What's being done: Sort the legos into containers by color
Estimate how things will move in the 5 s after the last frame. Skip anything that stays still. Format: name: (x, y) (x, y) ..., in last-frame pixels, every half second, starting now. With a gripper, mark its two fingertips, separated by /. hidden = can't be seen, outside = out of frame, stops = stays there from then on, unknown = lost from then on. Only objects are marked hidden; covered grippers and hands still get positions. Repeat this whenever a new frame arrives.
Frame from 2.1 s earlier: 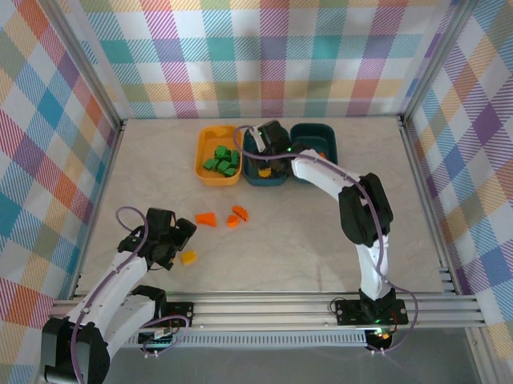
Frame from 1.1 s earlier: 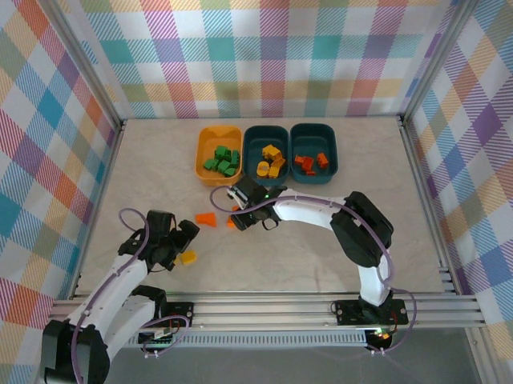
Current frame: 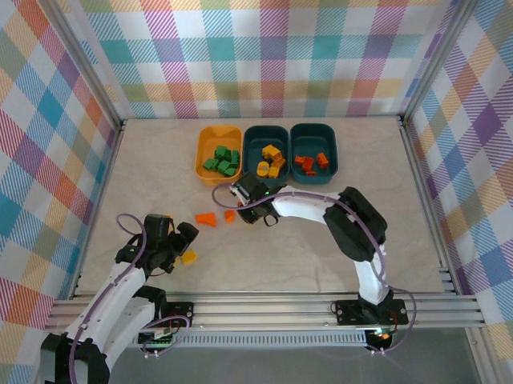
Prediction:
curved orange lego: (243, 207) hidden hidden (309, 160) stops
small orange lego: (229, 215) (229, 215) (229, 215) hidden hidden hidden (323, 170) stops
large sloped orange lego: (206, 219) (206, 219) (206, 219) (206, 219) (206, 219) (206, 219) (206, 219) (206, 219) (205, 216) (212, 202) (218, 193)
robot's left gripper: (177, 257)/(193, 234) (185, 253)/(200, 232) (180, 255)/(197, 233) (174, 264)/(190, 240) (172, 266)/(188, 242) (173, 267)/(189, 243) (174, 266)/(190, 243) (172, 266)/(187, 241) (166, 260)/(174, 232) (167, 261)/(177, 234) (163, 256)/(172, 228)
robot's right gripper: (246, 212)/(251, 208) (308, 158)/(315, 158) (297, 162)/(314, 161) (225, 212)/(243, 204) (229, 215)/(239, 210) (267, 165)/(276, 164) (311, 162)/(328, 165) (241, 180)/(259, 172) (203, 220)/(218, 204) (216, 215)/(223, 208) (250, 172)/(260, 168)

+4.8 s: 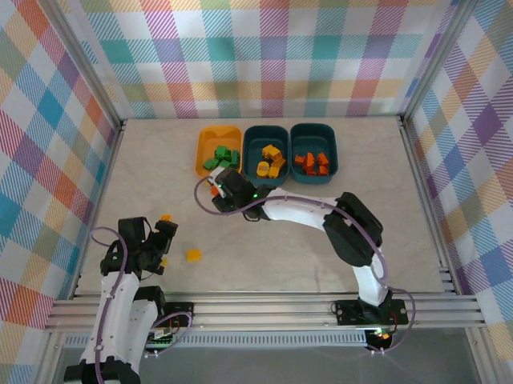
large sloped orange lego: (218, 193) hidden hidden (326, 165) stops
long yellow lego: (165, 223) (165, 223) (165, 223) (165, 223) (165, 223) (166, 222) (186, 205) (230, 174) (260, 160) (264, 161) (264, 161)
robot's left gripper: (166, 258)/(175, 231) (165, 247)/(170, 219) (160, 238)/(163, 211) (162, 239)/(165, 214) (162, 233)/(165, 210) (165, 234)/(169, 216) (173, 222)/(178, 205) (235, 169)/(246, 157) (253, 159)/(271, 147) (200, 211)/(224, 193) (180, 265)/(198, 242)
robot's right gripper: (220, 198)/(227, 192) (302, 155)/(311, 155) (314, 158)/(331, 163) (296, 179)/(317, 181) (302, 198)/(322, 200) (304, 196)/(325, 198) (304, 196)/(324, 198) (305, 196)/(325, 198) (304, 196)/(325, 199) (303, 197)/(324, 200) (300, 198)/(322, 200)

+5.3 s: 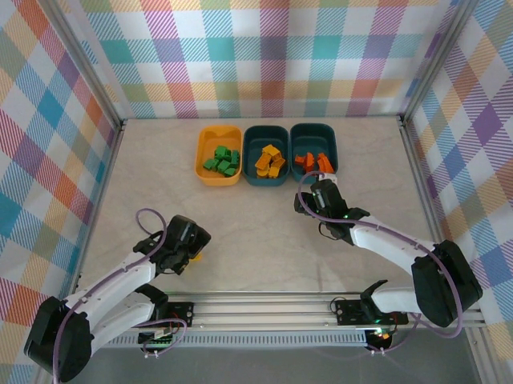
small square yellow lego: (193, 255) (198, 252) hidden hidden (222, 236) (222, 236) (233, 222) (252, 198) (271, 173) (279, 163) (279, 163)
robot's left gripper: (185, 259)/(204, 239) (192, 257)/(213, 239) (233, 237)/(253, 222) (212, 236)/(237, 222) (210, 241)/(229, 230) (214, 240)/(228, 232) (218, 233)/(226, 229) (257, 163)/(264, 160) (257, 155)/(278, 149) (181, 179)/(209, 169) (153, 201)/(184, 195)
robot's right gripper: (300, 198)/(322, 200) (299, 198)/(321, 200) (299, 199)/(320, 201) (297, 201)/(319, 203) (297, 201)/(318, 203) (297, 201)/(318, 203) (297, 201)/(318, 203) (299, 199)/(320, 201) (300, 198)/(322, 200) (297, 181)/(325, 180) (306, 184)/(334, 177)

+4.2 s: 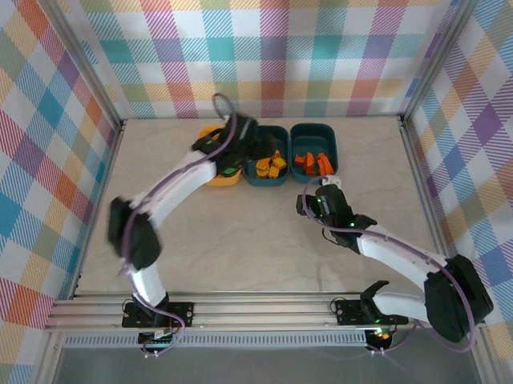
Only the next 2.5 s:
robot's left gripper: (241, 153)/(269, 146) (172, 196)/(201, 186) (151, 206)/(181, 200) (156, 194)/(183, 190) stops
robot's right gripper: (303, 198)/(326, 199) (284, 171)/(312, 167) (324, 198)/(353, 192) (337, 189)/(366, 187) (344, 181)/(371, 183) (344, 181)/(371, 183)

